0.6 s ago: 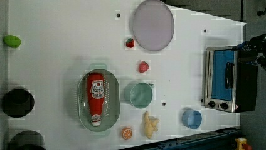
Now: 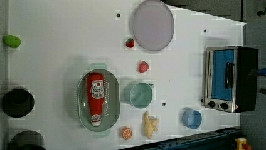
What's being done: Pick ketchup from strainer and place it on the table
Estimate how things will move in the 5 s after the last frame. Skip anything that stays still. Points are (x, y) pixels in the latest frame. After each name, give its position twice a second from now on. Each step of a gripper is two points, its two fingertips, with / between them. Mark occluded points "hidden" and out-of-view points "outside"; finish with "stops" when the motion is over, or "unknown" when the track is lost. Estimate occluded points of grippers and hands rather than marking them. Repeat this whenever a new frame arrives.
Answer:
red ketchup bottle: (96, 97) (96, 97) (96, 97) (96, 97) (96, 97) (97, 96) (98, 94) (102, 102) (125, 102) (163, 79) (182, 71)
black robot gripper: (254, 72)/(260, 90) (200, 83)/(205, 97) (146, 95)/(149, 104) (98, 104)/(101, 108) (95, 98)/(104, 100) (90, 97)/(104, 98) (91, 95)/(104, 96) (94, 100)/(109, 102) (117, 102)/(134, 103) (155, 78)/(172, 78) (174, 69)/(190, 69)

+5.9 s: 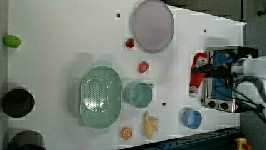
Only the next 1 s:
red ketchup bottle: (199, 73) (187, 77) (175, 81)
black robot gripper: (193, 70)/(205, 71) (184, 71)/(195, 73) (174, 73)/(184, 75)

